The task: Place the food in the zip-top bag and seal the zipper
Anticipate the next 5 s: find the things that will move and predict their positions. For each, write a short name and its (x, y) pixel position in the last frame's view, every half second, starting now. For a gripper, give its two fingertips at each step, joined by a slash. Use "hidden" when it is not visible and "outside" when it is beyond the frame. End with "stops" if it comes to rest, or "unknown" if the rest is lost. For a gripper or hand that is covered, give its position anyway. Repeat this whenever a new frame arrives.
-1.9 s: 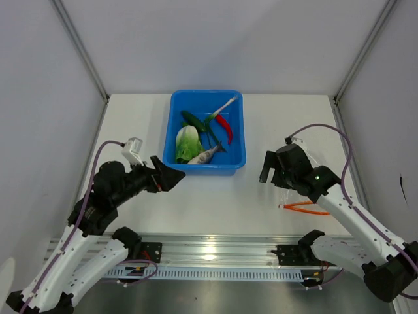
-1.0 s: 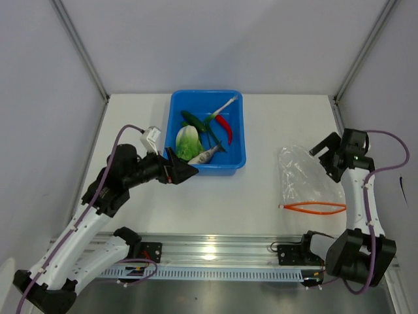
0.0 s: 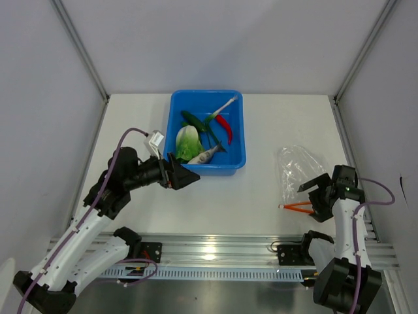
clear zip-top bag with orange zipper: (310, 181) (303, 170) (296, 162) (283, 167) (283, 167) (283, 168) (273, 173) (270, 175) (270, 174) (270, 173) (272, 171)
robot's left gripper: (187, 172)/(199, 175) (189, 172)/(201, 176) (211, 169)/(225, 185) (236, 150)/(253, 168) (251, 154)/(268, 172) (259, 157)/(274, 173) (273, 171)/(273, 171) (249, 178)/(249, 178) (218, 167)/(227, 174) (207, 172)/(221, 183) (203, 168)/(218, 179)
robot's right gripper: (299, 192)/(310, 212) (303, 184)/(304, 186) (295, 159)/(295, 159) (277, 162)/(277, 162) (277, 164)/(277, 164) (278, 164)/(278, 164) (278, 162)/(284, 169) (278, 174)/(287, 180) (261, 184)/(278, 180) (256, 191)/(267, 179) (263, 192)/(270, 180)

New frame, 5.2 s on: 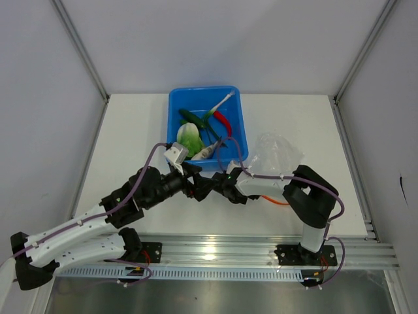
clear zip-top bag with orange zipper: (272, 169) (271, 169) (264, 175) (258, 181) (256, 182) (253, 183) (250, 185) (248, 187) (258, 178) (282, 156) (280, 141)
robot's left gripper: (202, 168)/(218, 180) (202, 168)/(218, 180) (203, 161)/(219, 172) (213, 172)/(227, 184) (224, 177)/(240, 185) (231, 187)/(247, 190) (235, 188)/(235, 188) (233, 186)/(233, 186) (236, 186)/(236, 186) (228, 156)/(247, 165) (221, 135)/(225, 135)
robot's right gripper: (267, 186)/(270, 182) (268, 184)/(268, 184) (261, 178)/(261, 178) (266, 162)/(266, 162) (257, 165)/(257, 165) (251, 168)/(251, 168) (250, 171)/(250, 171) (242, 183)/(248, 180) (263, 177)/(263, 177) (293, 155)/(293, 155) (288, 140)/(288, 140)

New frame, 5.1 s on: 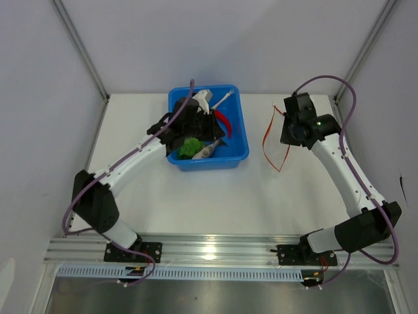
green lettuce head: (189, 140) (189, 141) (189, 144) (189, 149) (189, 150) (190, 150) (191, 151) (195, 146) (210, 142) (230, 144) (237, 154)
blue plastic bin: (207, 128) (207, 128) (207, 132) (206, 137) stops
gray fish: (207, 151) (207, 152) (207, 155) (207, 161) (207, 161) (207, 161) (207, 161) (213, 163) (218, 165) stops
red chili pepper: (225, 122) (225, 122) (225, 126) (226, 132) stops
green onion: (213, 116) (213, 116) (213, 120) (214, 124) stops
robot's left gripper: (221, 135)/(225, 135) (223, 145)/(227, 145) (218, 163)/(220, 163) (214, 160)/(229, 159) (181, 134)/(203, 132) (178, 145)/(200, 145) (182, 153)/(203, 153) (193, 152)/(196, 152) (201, 130)/(204, 129) (228, 139)/(230, 138) (241, 158)/(243, 156)
robot's right gripper: (288, 140)/(288, 140) (287, 138)/(287, 138) (287, 137)/(287, 137) (286, 139)/(286, 139) (286, 140)/(286, 140) (284, 141)/(284, 141) (281, 142)/(281, 142) (281, 143)/(281, 143) (283, 142)/(283, 142) (277, 144)/(277, 144) (269, 141)/(269, 141)

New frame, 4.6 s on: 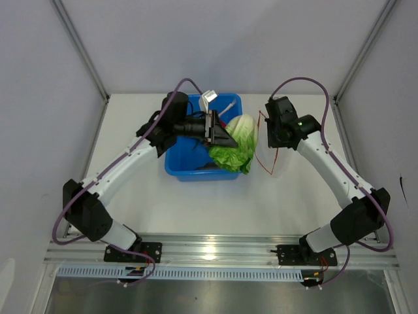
clear zip-top bag with orange zipper: (273, 145) (275, 145) (276, 143) (275, 144) (272, 144) (274, 143) (272, 137) (264, 142) (260, 156) (262, 166) (262, 172)
green lettuce head: (236, 145) (238, 157) (239, 166) (244, 173) (246, 179) (249, 182) (252, 178) (248, 176) (237, 197) (229, 231) (225, 248)
robot's left gripper: (236, 146)/(238, 145) (241, 160)/(243, 159) (239, 166)/(242, 164) (246, 171)/(250, 169) (244, 180)/(247, 181) (249, 184)/(251, 184) (254, 173)/(255, 171) (249, 168)/(252, 167) (242, 156)/(246, 156) (228, 158)/(237, 159) (223, 173)/(235, 178)
robot's right gripper: (275, 143)/(275, 143) (269, 142)/(269, 142) (264, 143)/(264, 143) (262, 149)/(262, 149) (258, 149)/(258, 149) (260, 151)/(260, 151) (256, 152)/(256, 152) (254, 149)/(254, 149) (250, 163)/(250, 163) (255, 164)/(255, 164) (263, 171)/(263, 171)

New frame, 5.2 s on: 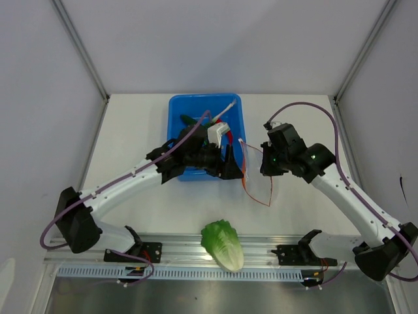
clear zip-top bag with orange zipper: (261, 173) (262, 170) (269, 141) (283, 164) (279, 181) (276, 183) stops
green lettuce head: (223, 245) (224, 245) (224, 245) (224, 245) (224, 245) (224, 245) (224, 245) (224, 245) (224, 245) (225, 246) (229, 211)
robot's left gripper: (231, 171)/(243, 175) (250, 173)/(250, 173) (251, 125)/(251, 125) (251, 164)/(251, 164) (246, 163)/(259, 167) (209, 170)/(228, 173) (200, 212)/(221, 207) (202, 229)/(225, 223) (210, 240)/(234, 232) (223, 236)/(223, 236) (224, 208)/(224, 208)
robot's right gripper: (262, 170)/(262, 170) (263, 167)/(263, 167) (298, 138)/(298, 138) (310, 152)/(310, 152) (296, 168)/(296, 168) (292, 169)/(292, 169) (288, 170)/(288, 170) stops

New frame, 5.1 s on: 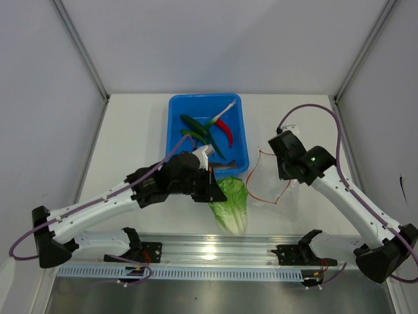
clear zip-top bag with orange zipper: (273, 184) (268, 184) (263, 184) (269, 184) (284, 184) (292, 187) (293, 193) (294, 195) (295, 196) (289, 195) (276, 193)
green lettuce head: (230, 205) (237, 178) (245, 152) (249, 164) (250, 178) (252, 188) (253, 196) (255, 198) (260, 199) (257, 192) (245, 178)
robot's left gripper: (225, 199)/(225, 199) (233, 163)/(233, 163) (238, 153)/(238, 153) (247, 166)/(247, 166) (238, 167)/(256, 181) (241, 165)/(257, 179) (222, 186)/(238, 199) (227, 203)/(241, 217) (235, 197)/(250, 210) (249, 203)/(249, 203) (237, 187)/(237, 187)
robot's right gripper: (288, 172)/(288, 172) (283, 174)/(283, 174) (275, 171)/(275, 171) (272, 170)/(272, 170) (271, 170)/(271, 170) (264, 173)/(264, 173) (267, 182)/(267, 182) (270, 184)/(270, 184) (269, 185)/(269, 185) (270, 185)/(270, 185) (268, 179)/(268, 179)

